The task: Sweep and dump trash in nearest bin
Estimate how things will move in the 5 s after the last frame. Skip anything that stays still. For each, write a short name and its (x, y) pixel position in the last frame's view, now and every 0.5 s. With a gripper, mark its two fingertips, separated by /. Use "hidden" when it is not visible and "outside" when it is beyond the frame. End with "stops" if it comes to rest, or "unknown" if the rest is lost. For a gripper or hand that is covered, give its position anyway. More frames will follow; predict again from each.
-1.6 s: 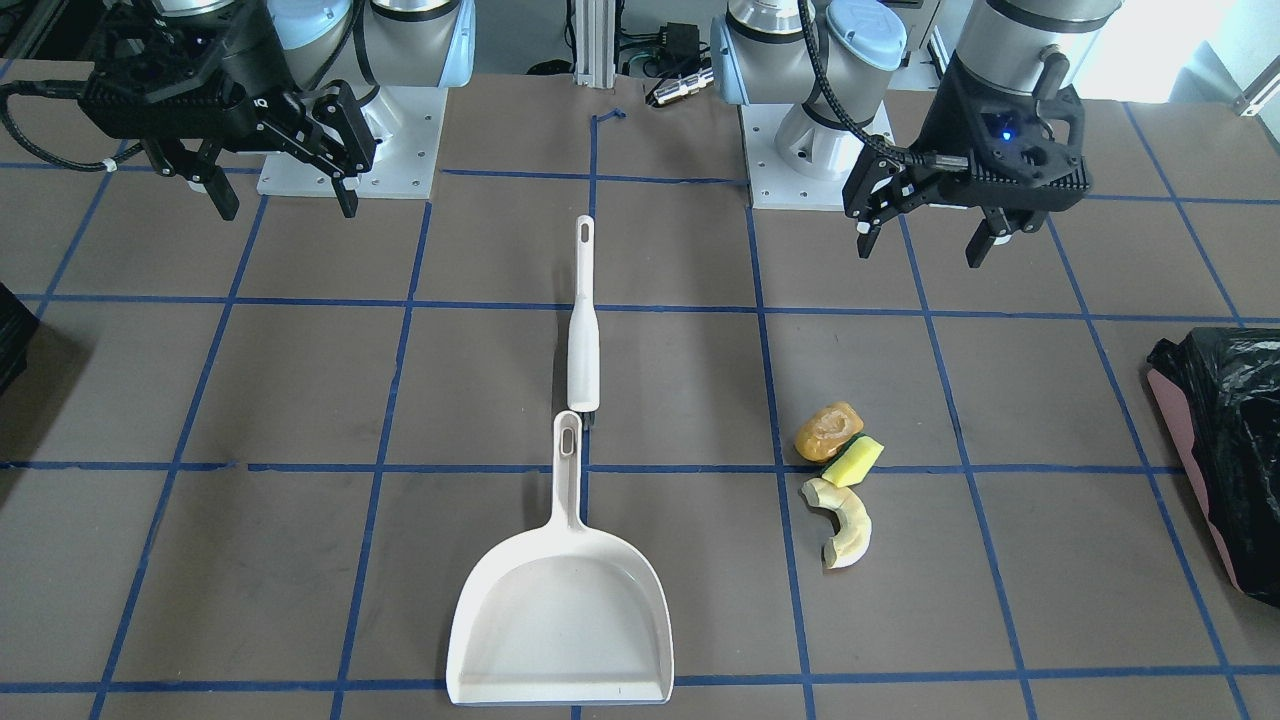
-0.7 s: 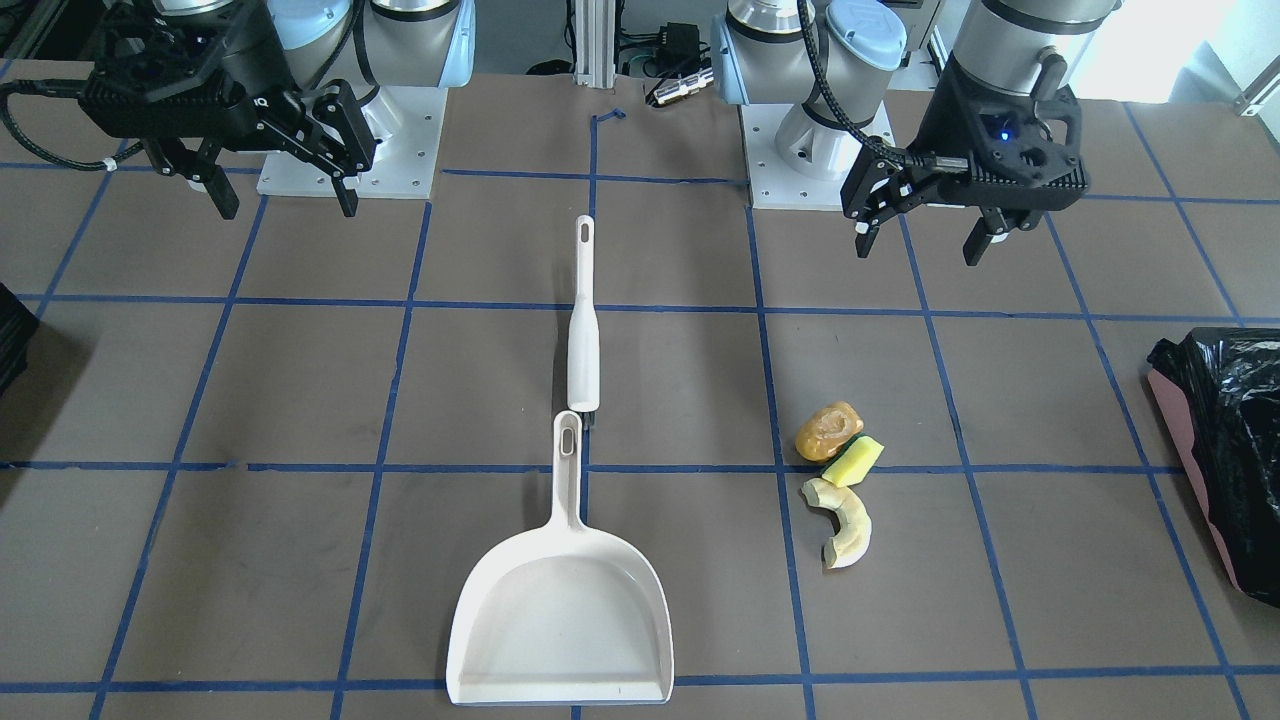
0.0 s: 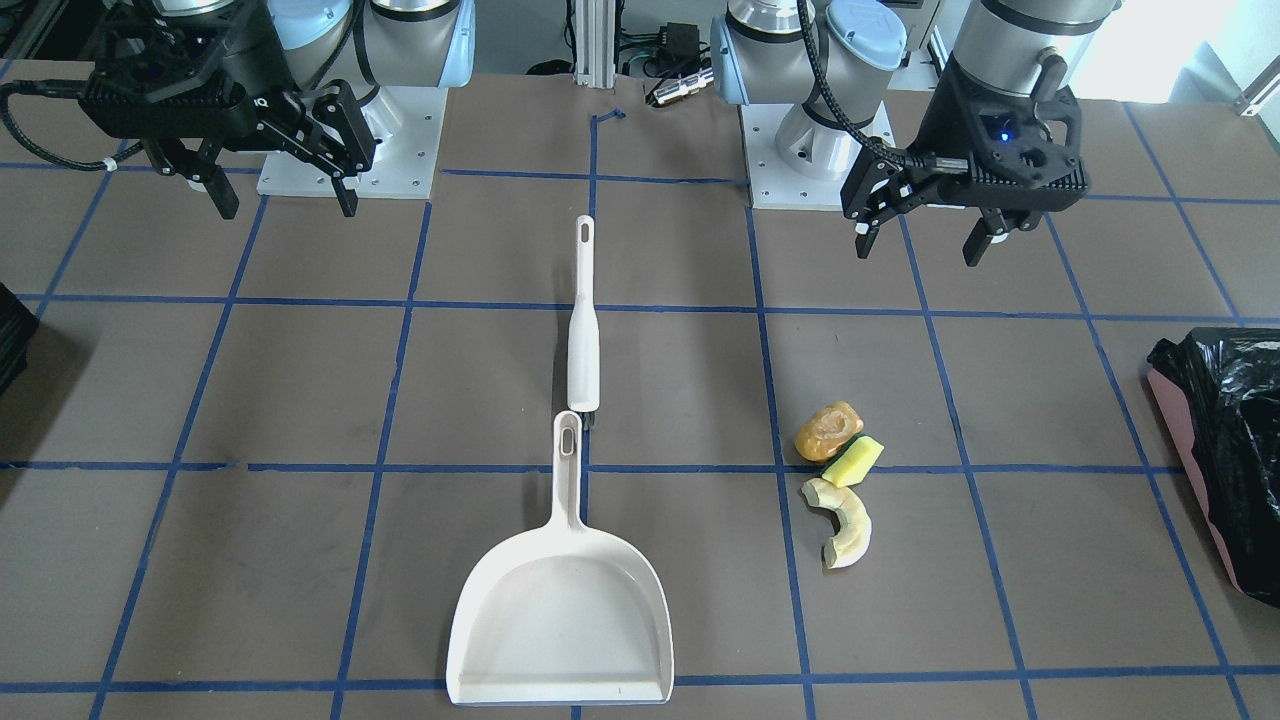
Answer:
robot's left gripper: (960, 262)/(862, 255) (960, 263)/(862, 256) (955, 266)/(860, 262) (959, 303)/(866, 308) (921, 363)/(830, 376) (827, 444)/(735, 456) (736, 496)/(645, 510) (655, 510)/(568, 521) (619, 490)/(543, 491) (601, 466)/(532, 462) (597, 467)/(535, 462)
robot's right gripper: (348, 215)/(237, 216) (348, 215)/(237, 216) (358, 224)/(250, 226) (404, 280)/(312, 283) (514, 294)/(433, 302) (596, 271)/(530, 279) (622, 252)/(558, 261) (619, 257)/(557, 262) (609, 260)/(573, 263) (598, 260)/(580, 262) (591, 259)/(573, 256)

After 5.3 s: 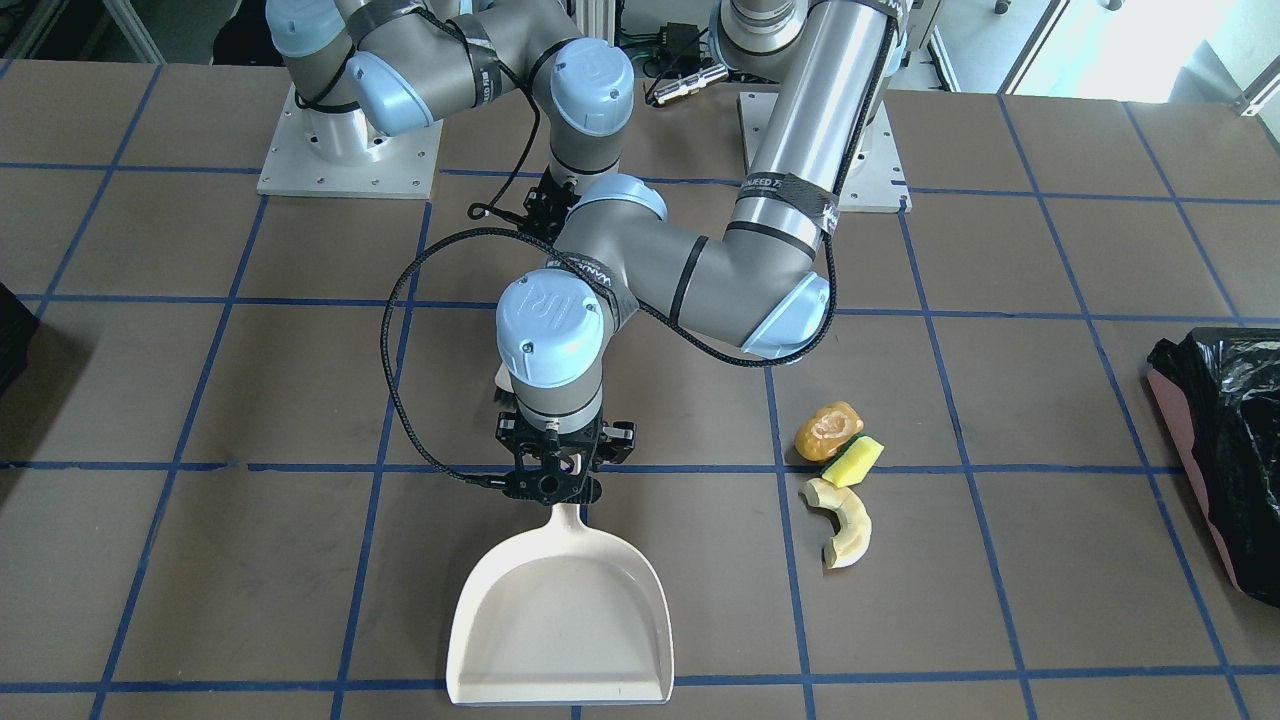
white hand brush: (544, 320) (531, 320) (520, 320) (522, 320) (522, 320) (522, 320) (522, 320) (546, 331) (574, 343) (661, 357) (737, 370)
white dustpan: (562, 594) (561, 597) (567, 602) (647, 622) (737, 606) (825, 588) (889, 531) (947, 491) (1000, 455) (994, 465) (987, 474)
robot's left gripper: (593, 463)/(547, 459) (582, 462)/(555, 460) (591, 464)/(564, 462) (686, 483)/(658, 476) (843, 486)/(812, 475) (918, 468)/(891, 451) (1010, 448)/(989, 425) (1084, 441)/(1069, 415) (1145, 449)/(1135, 424) (1143, 454)/(1134, 428) (1116, 456)/(1105, 432)
robot's right gripper: (581, 260)/(564, 254) (575, 264)/(559, 255) (576, 264)/(560, 255) (577, 264)/(561, 255) (579, 266)/(563, 256) (580, 265)/(564, 256) (579, 267)/(563, 257) (585, 270)/(569, 261) (636, 289)/(620, 279) (736, 305)/(720, 295) (787, 313)/(771, 303)

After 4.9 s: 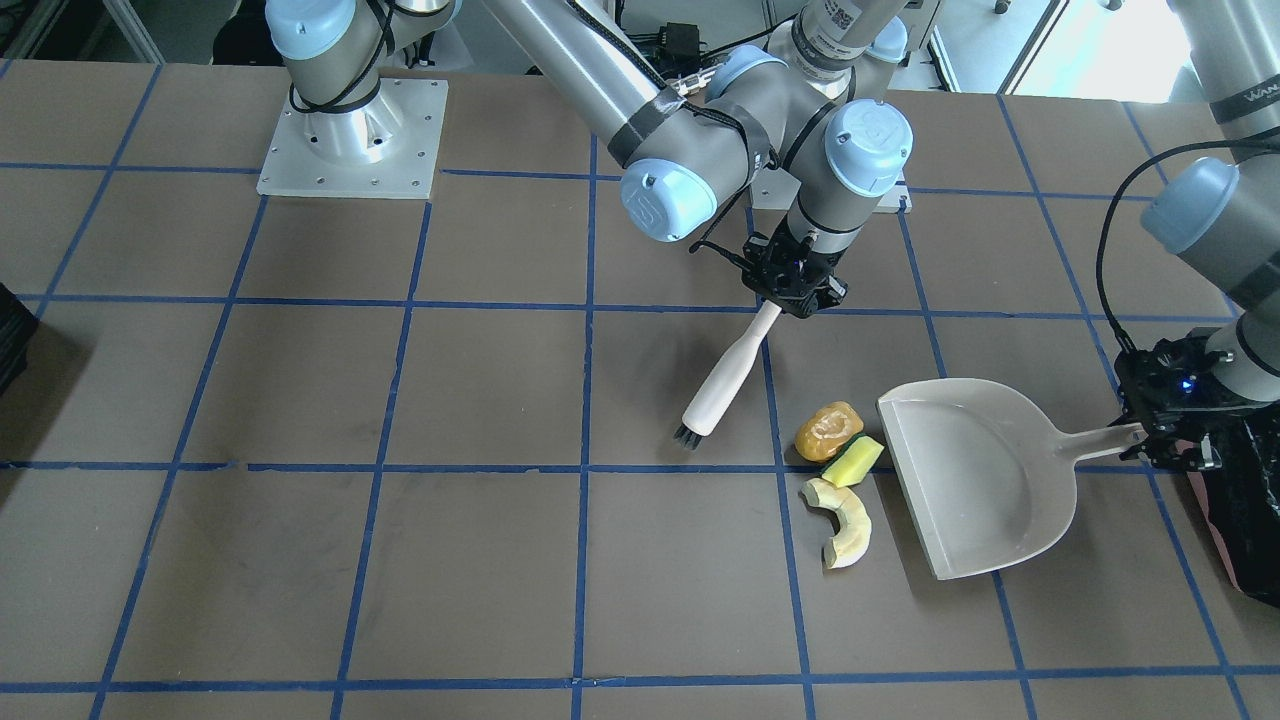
white hand brush: (734, 368) (754, 381) (769, 397) (801, 409) (847, 417) (893, 426) (877, 434) (845, 441) (818, 450) (843, 473) (857, 457)
white dustpan: (990, 474) (970, 476) (956, 473) stops
brown bread roll: (826, 430) (826, 430) (826, 430) (850, 432) (894, 434) (938, 437) stops
yellow-green sponge piece: (852, 462) (852, 462) (852, 462) (877, 462) (923, 463) (969, 464) (978, 465) stops
pale curved fruit slice: (844, 522) (844, 522) (844, 522) (853, 524) (870, 529) (887, 533) (890, 534) (890, 534) (890, 534) (894, 534) (915, 519)
robot's left gripper: (1122, 455)/(1111, 431) (1096, 455)/(1085, 432) (1082, 458)/(1072, 435) stops
robot's right gripper: (781, 311)/(765, 301) (803, 323)/(786, 313) (812, 333)/(795, 324) (824, 346)/(806, 337) (848, 342)/(828, 338) (854, 340)/(835, 346) (840, 344)/(825, 355) (824, 338)/(805, 343) (837, 355)/(816, 351) (868, 379)/(848, 375) (862, 363)/(843, 368)

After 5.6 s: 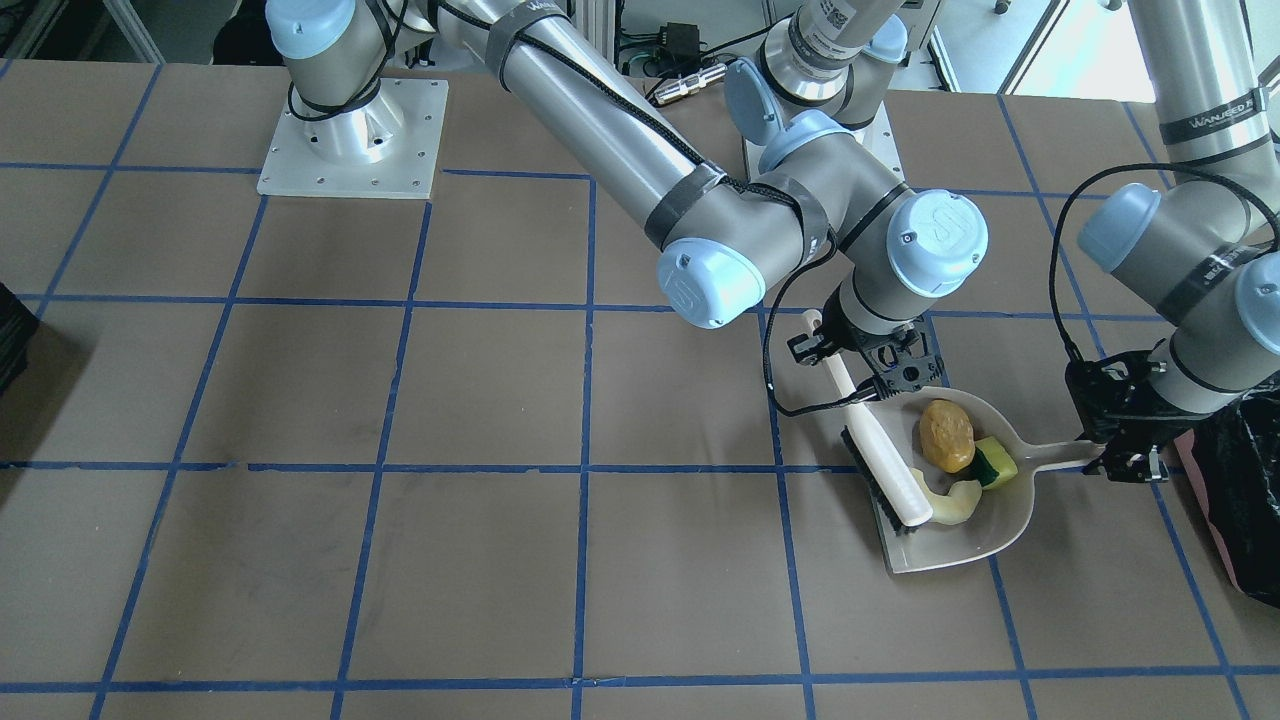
white hand brush: (874, 436) (782, 411) (689, 387) (597, 362) (592, 355) (588, 347) (584, 340) (583, 334) stops
white dustpan: (956, 476) (1002, 462) (1048, 448) (1094, 434) hidden hidden hidden hidden hidden hidden hidden
brown bread roll: (946, 434) (989, 419) (1031, 403) (1074, 388) hidden hidden hidden hidden hidden hidden hidden
yellow-green sponge piece: (990, 462) (1037, 446) (1083, 430) (1130, 414) hidden hidden hidden hidden hidden hidden hidden
pale curved fruit slice: (942, 500) (987, 486) (1032, 472) (1078, 458) (1143, 445) (1209, 432) (1275, 418) hidden hidden hidden hidden
robot's left gripper: (1085, 470)/(1076, 447) (1085, 468)/(1076, 445) (1125, 444)/(1113, 422) (1219, 412)/(1202, 389) outside outside outside outside outside outside outside
robot's right gripper: (827, 353)/(809, 360) (784, 320)/(763, 322) (681, 311)/(661, 310) (603, 288)/(583, 288) (599, 269)/(580, 266) (606, 260)/(587, 258) (605, 263)/(586, 261) (606, 265)/(587, 263) (616, 266)/(576, 261) (623, 267)/(559, 258) (640, 250)/(563, 244)

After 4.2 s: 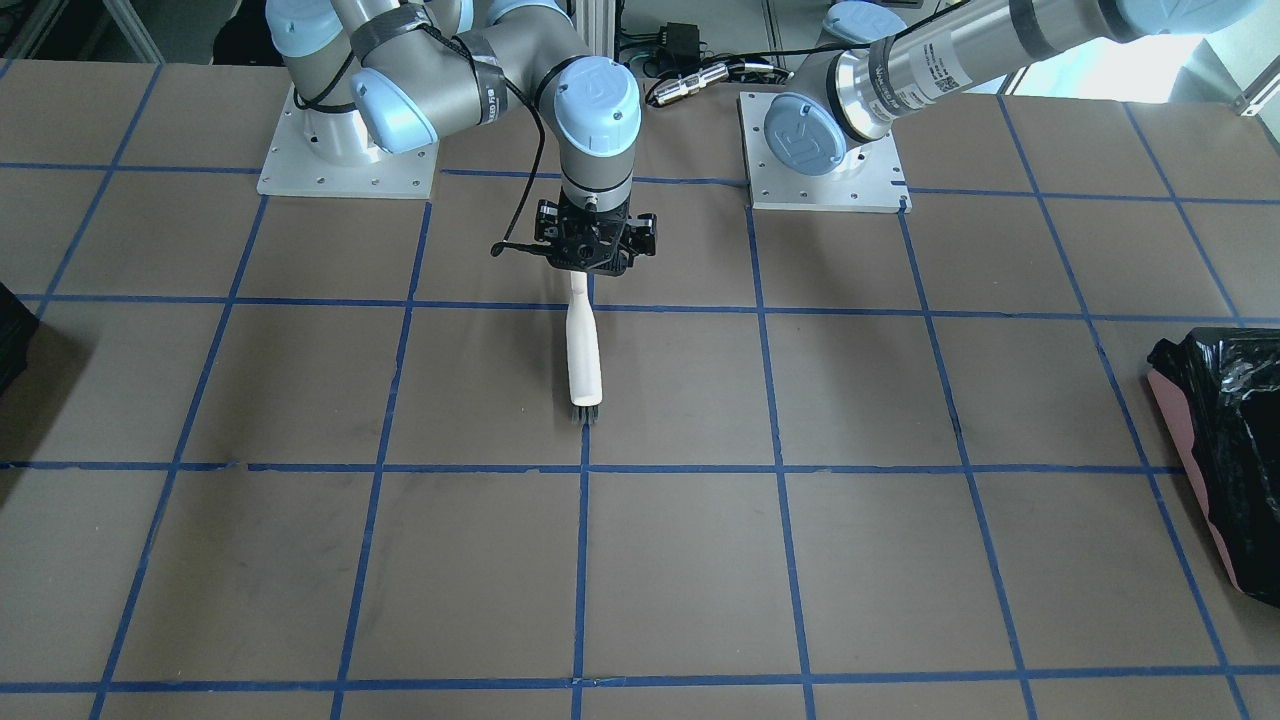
white dustpan: hidden hidden hidden hidden hidden (1268, 394) (1246, 448) (1218, 514) (1183, 567) (1134, 592) (1047, 601)
robot's left gripper: outside outside outside outside outside outside outside outside (1236, 427)/(1198, 417) (1154, 432)/(1117, 425) (1041, 442)/(1006, 438)
robot's right gripper: (625, 265)/(564, 257) (627, 266)/(559, 257) (652, 229)/(566, 225) (630, 193)/(533, 191) (447, 219)/(338, 212) (312, 233)/(188, 222) (321, 236)/(199, 228) (344, 237)/(229, 230) (357, 229)/(244, 226) stops

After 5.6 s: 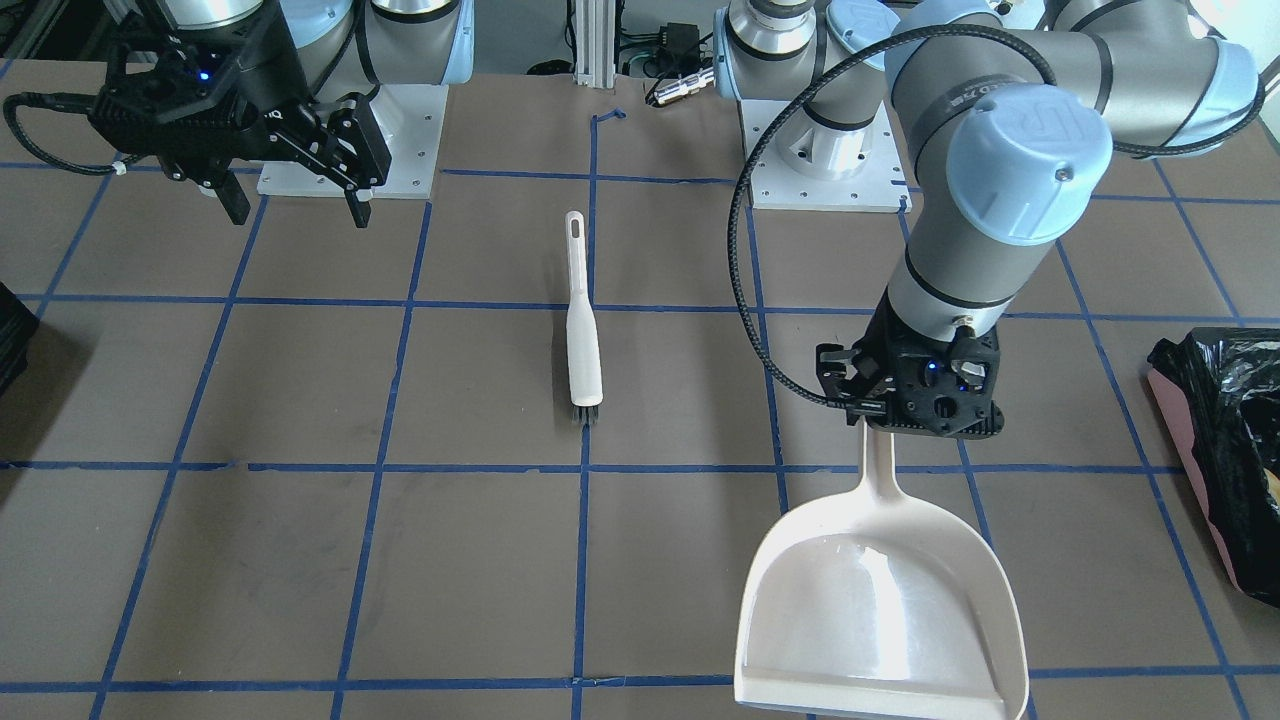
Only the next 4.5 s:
white dustpan: (880, 588) (784, 593) (689, 599) (593, 604) (577, 606) (571, 608) (581, 606) stops
robot's left gripper: (884, 421)/(851, 418) (777, 436)/(745, 431) (691, 448)/(661, 442) (630, 460)/(601, 456) (601, 469)/(573, 466) (604, 472)/(576, 469) (607, 473)/(579, 471) (608, 473)/(573, 471) (628, 465)/(550, 460) (674, 459)/(588, 454)

